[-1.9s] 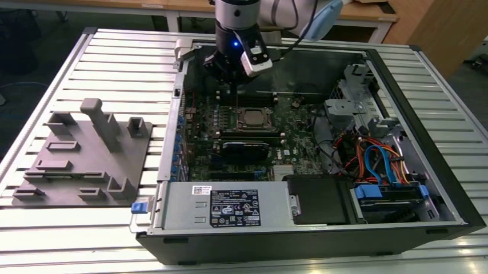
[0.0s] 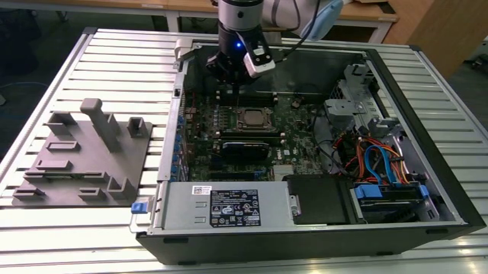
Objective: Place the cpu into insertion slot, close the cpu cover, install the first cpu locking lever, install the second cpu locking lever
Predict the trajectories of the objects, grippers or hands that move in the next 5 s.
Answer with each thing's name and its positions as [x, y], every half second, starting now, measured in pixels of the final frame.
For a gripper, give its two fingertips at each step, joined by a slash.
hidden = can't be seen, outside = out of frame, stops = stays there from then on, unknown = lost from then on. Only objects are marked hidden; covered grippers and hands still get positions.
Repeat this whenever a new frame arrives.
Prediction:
metal cpu locking lever: [238, 96] [242, 98] [246, 99] [249, 101] stops
gripper: [235, 102]/[235, 102] [238, 102]/[238, 102] [240, 102]/[240, 102] [241, 101]/[241, 101] [242, 101]/[241, 101] [243, 102]/[242, 102] stops

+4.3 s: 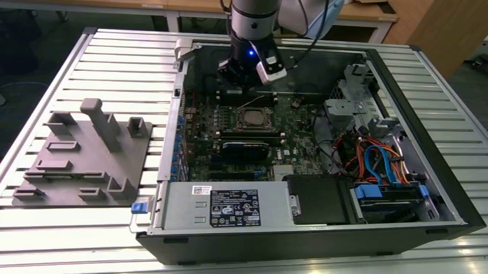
gripper: [244, 102]/[244, 102] [245, 103]/[245, 103] [247, 104]/[246, 104] [248, 104]/[248, 104] [249, 104]/[248, 104] [249, 104]/[249, 104] [250, 104]/[250, 104] [251, 103]/[251, 103] [253, 104]/[253, 104] stops

